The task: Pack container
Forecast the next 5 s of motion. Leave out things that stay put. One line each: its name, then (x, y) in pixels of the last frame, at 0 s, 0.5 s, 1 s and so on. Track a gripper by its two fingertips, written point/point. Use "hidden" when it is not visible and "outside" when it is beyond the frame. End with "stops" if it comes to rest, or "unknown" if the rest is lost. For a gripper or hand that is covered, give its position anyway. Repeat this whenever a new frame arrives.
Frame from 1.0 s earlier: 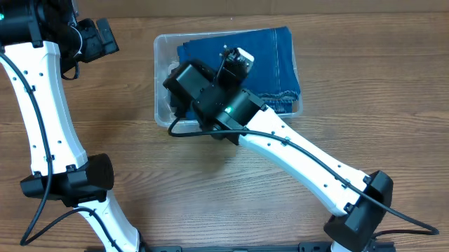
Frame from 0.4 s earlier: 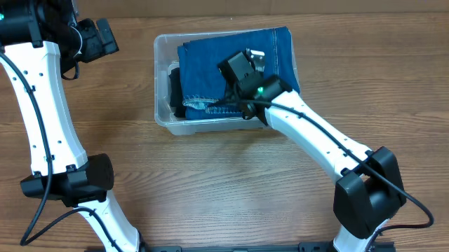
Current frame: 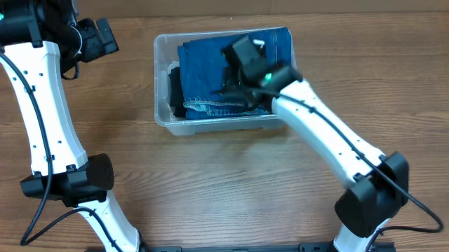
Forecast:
robot's left gripper: (77, 63)/(115, 44) (77, 63)/(115, 44) (76, 62)/(115, 44) (76, 62)/(115, 44) (76, 62)/(115, 44) (76, 62)/(115, 44) (75, 63)/(114, 44) (95, 32)/(144, 31) (119, 131)/(159, 134) (114, 149)/(152, 147) (114, 149)/(152, 147)
robot's right gripper: (230, 83)/(254, 83) (259, 42)/(307, 45) (385, 77)/(434, 92) (341, 132)/(377, 138) (340, 139)/(375, 146) (335, 139)/(371, 142) stops

